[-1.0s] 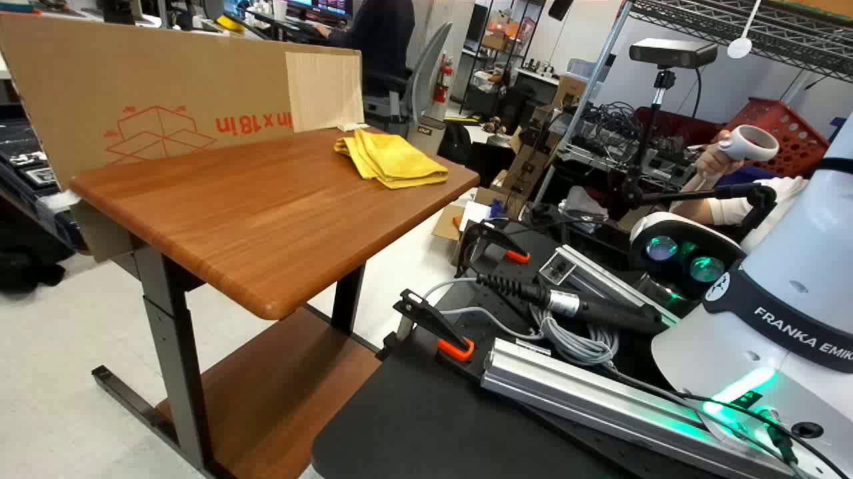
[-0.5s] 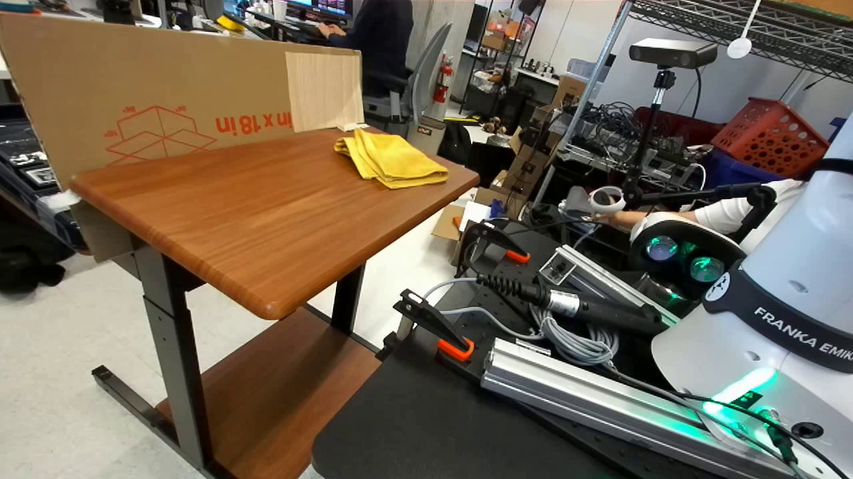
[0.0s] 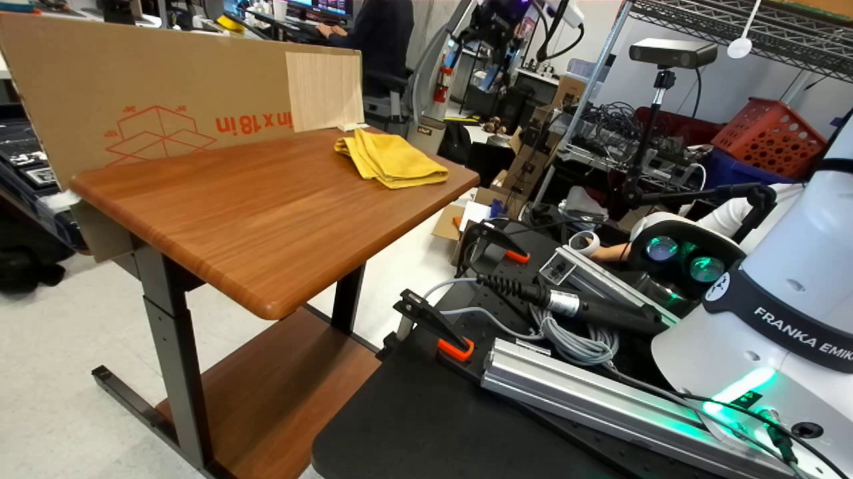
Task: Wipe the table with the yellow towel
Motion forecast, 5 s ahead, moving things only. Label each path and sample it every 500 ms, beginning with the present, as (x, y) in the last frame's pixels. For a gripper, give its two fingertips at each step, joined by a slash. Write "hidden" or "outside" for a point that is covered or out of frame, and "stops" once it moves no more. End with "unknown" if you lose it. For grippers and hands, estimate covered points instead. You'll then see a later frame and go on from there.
yellow towel: (392, 158) (392, 158) (392, 158) (394, 158) (397, 158) (395, 146) (358, 147) (303, 155) (255, 174) (253, 210) (316, 208)
gripper: (484, 87)/(451, 69) (465, 116)/(430, 102) (437, 123)/(399, 108) (413, 158)/(373, 151) (417, 166)/(378, 160) (414, 152)/(379, 141) (397, 155)/(363, 143) (345, 157)/(304, 143) (287, 187)/(229, 173) (289, 219)/(224, 211) (363, 213)/(313, 207)

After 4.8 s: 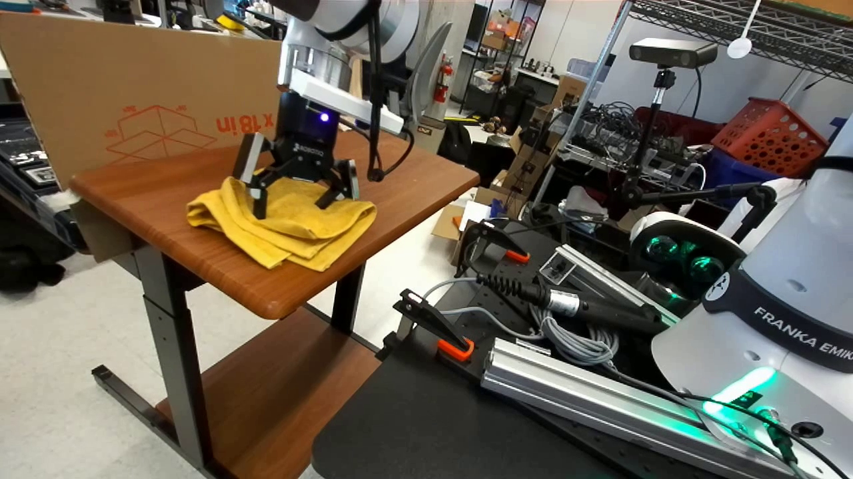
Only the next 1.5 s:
yellow towel: (284, 222) (364, 186) (416, 167) (429, 164)
gripper: (326, 225)/(268, 219) (406, 187)/(365, 178) (435, 171)/(398, 161) (459, 160)/(424, 149)

